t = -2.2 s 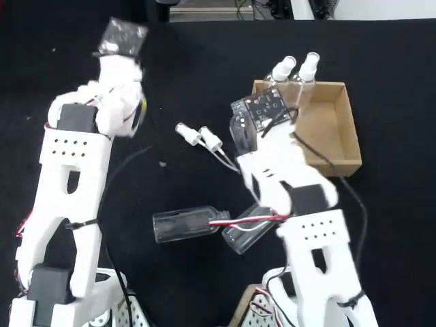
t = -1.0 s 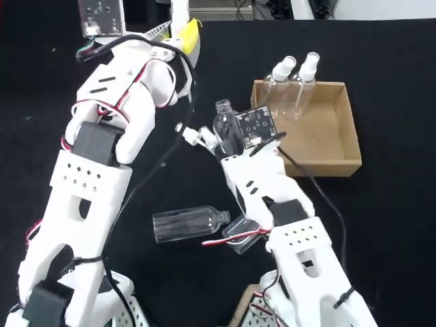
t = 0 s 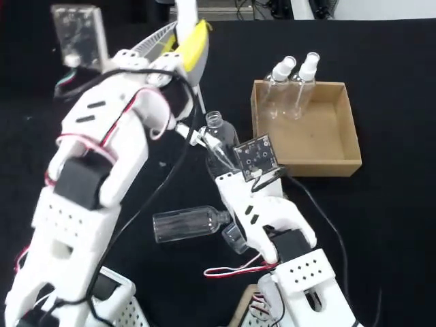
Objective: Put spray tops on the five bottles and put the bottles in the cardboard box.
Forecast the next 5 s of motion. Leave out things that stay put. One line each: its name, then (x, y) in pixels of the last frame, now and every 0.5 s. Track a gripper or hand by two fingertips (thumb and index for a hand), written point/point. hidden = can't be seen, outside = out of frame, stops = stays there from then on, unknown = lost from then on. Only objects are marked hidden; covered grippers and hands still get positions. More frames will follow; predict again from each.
clear plastic bottle: (222, 146) (222, 146) (222, 146) (227, 141) (230, 138) (230, 138) (230, 138) (230, 138) (230, 140) (230, 140) (242, 138)
white spray top: (190, 33) (200, 36) (213, 51) (222, 69) (224, 89) (224, 102) (224, 102) (224, 102) (223, 106) (223, 109) (238, 106)
left gripper: (180, 20)/(205, 20) (191, 20)/(215, 21) (207, 35)/(229, 36) (217, 55)/(239, 58) (194, 64)/(225, 66) (172, 57)/(212, 56) (178, 60)/(215, 58) (174, 52)/(213, 53) (186, 57)/(224, 60) (192, 59)/(230, 64) (133, 66)/(168, 63)
right gripper: (208, 158)/(236, 147) (208, 158)/(236, 147) (208, 158)/(236, 147) (213, 153)/(241, 143) (216, 150)/(245, 141) (216, 150)/(245, 141) (216, 150)/(245, 141) (216, 150)/(245, 141) (216, 151)/(245, 142) (216, 151)/(245, 142) (227, 144)/(256, 138)

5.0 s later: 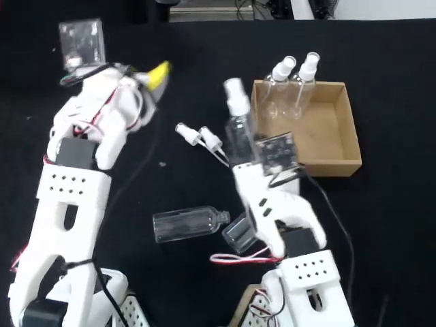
clear plastic bottle: (242, 138) (355, 138) hidden hidden (433, 189) (431, 187) (430, 189) (429, 190) (428, 191) hidden hidden
white spray top: (238, 106) (360, 104) hidden hidden hidden hidden hidden hidden hidden hidden hidden
left gripper: (133, 66)/(168, 63) (135, 140)/(160, 136) (137, 145)/(163, 141) (139, 150)/(166, 145) stops
right gripper: (227, 144)/(256, 138) (334, 140)/(368, 146) outside outside (422, 181)/(435, 202) (420, 181)/(435, 200) (419, 182)/(434, 202) (417, 183)/(433, 203) (416, 184)/(433, 204) outside outside

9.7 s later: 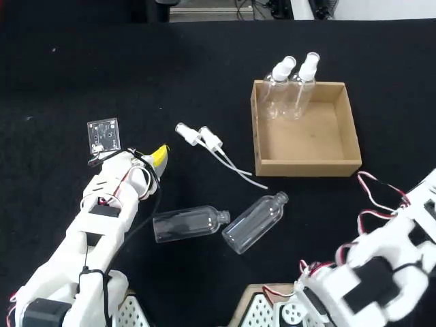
clear plastic bottle: hidden (394, 104) (352, 95) (339, 99) (334, 104) (334, 98) (333, 100) (338, 101) (341, 97) (343, 100) (345, 106)
white spray top: hidden (415, 82) (369, 73) (355, 79) (349, 85) (348, 78) (346, 79) (351, 79) (354, 75) (357, 78) (358, 87)
right gripper: outside (379, 92)/(406, 108) (339, 84)/(365, 96) (328, 88)/(353, 100) (325, 92)/(348, 105) (323, 88)/(347, 98) (323, 90)/(347, 99) (327, 92)/(351, 101) (329, 89)/(354, 98) (330, 90)/(355, 99) (331, 94)/(356, 104)
human hand: outside outside outside outside outside outside (381, 326)/(394, 305) outside (397, 325)/(408, 315) (395, 326)/(400, 318) (393, 326)/(390, 322)

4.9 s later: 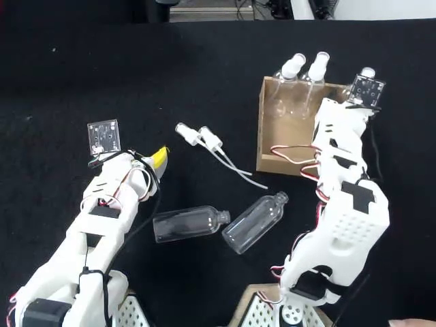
left gripper: (139, 151)/(166, 147) (139, 151)/(166, 147) (139, 151)/(166, 147) (139, 151)/(166, 147) (139, 151)/(166, 147) (140, 152)/(167, 148) (144, 153)/(171, 150) (147, 153)/(174, 152) stops
right gripper: (331, 94)/(356, 104) (330, 96)/(354, 105) (330, 97)/(354, 108) (326, 107)/(354, 109) (321, 117)/(354, 111) (320, 122)/(355, 112) (324, 119)/(357, 111) (328, 116)/(358, 110) stops

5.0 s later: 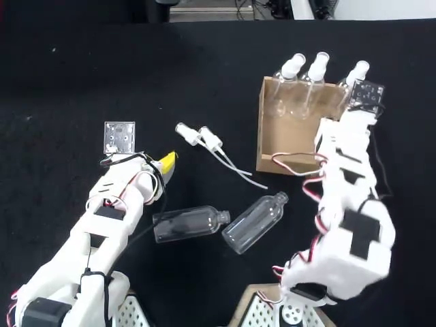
right gripper: (328, 114)/(358, 111) (313, 136)/(330, 136) (314, 141)/(326, 143) (323, 133)/(333, 135) (333, 120)/(343, 123) (339, 112)/(348, 116) (337, 110)/(347, 114) (335, 108)/(345, 112) (334, 108)/(343, 111) (335, 117)/(343, 120) (337, 128)/(345, 131)

